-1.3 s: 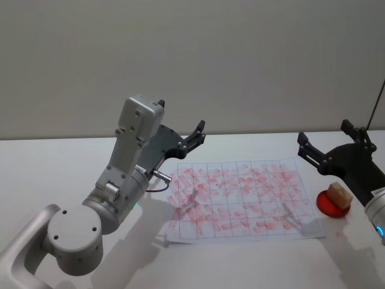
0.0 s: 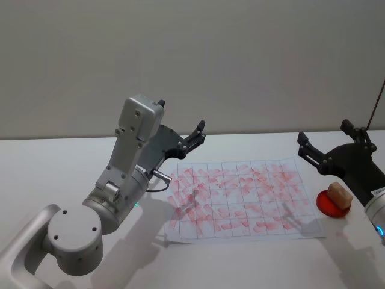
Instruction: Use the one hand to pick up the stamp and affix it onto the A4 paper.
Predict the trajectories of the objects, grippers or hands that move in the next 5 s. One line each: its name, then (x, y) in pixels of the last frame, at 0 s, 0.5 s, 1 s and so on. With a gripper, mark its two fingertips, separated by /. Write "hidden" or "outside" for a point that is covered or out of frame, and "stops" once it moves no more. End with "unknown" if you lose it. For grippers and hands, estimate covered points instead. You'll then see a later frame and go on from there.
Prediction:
wooden block stamp: (340, 196) (340, 196) (340, 196) (340, 196) (340, 196) (340, 196) (340, 196) (341, 194) (340, 190) (314, 173) (282, 172)
robot's right gripper: (300, 138)/(341, 126) (305, 141)/(346, 129) (332, 171)/(374, 163) (341, 190)/(382, 184) (338, 196)/(377, 189) (328, 195)/(365, 187) (328, 192)/(353, 187) (335, 190)/(344, 188) (335, 186)/(343, 184) (317, 162)/(325, 159) (277, 168)/(284, 164)

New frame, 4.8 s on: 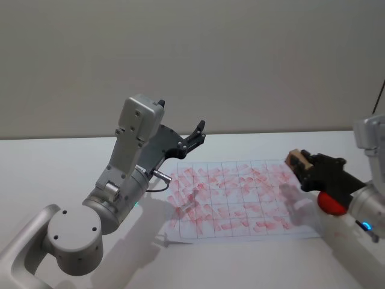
wooden block stamp: (298, 163) (271, 185) (262, 207) (268, 200) (287, 171) (321, 154) (345, 172) (349, 182) (350, 190) (342, 189) (343, 192)
gridded A4 paper with red marks: (238, 202) (238, 203) (239, 205) (245, 199) (248, 194) stops
robot's right gripper: (293, 160)/(300, 156) (260, 189)/(267, 185) (257, 210)/(263, 205) (263, 204)/(269, 199) (278, 170)/(285, 165) (315, 152)/(323, 149) (340, 177)/(349, 174) (348, 191)/(356, 189) (343, 189)/(352, 188) (334, 186)/(348, 182) (324, 186)/(355, 179)

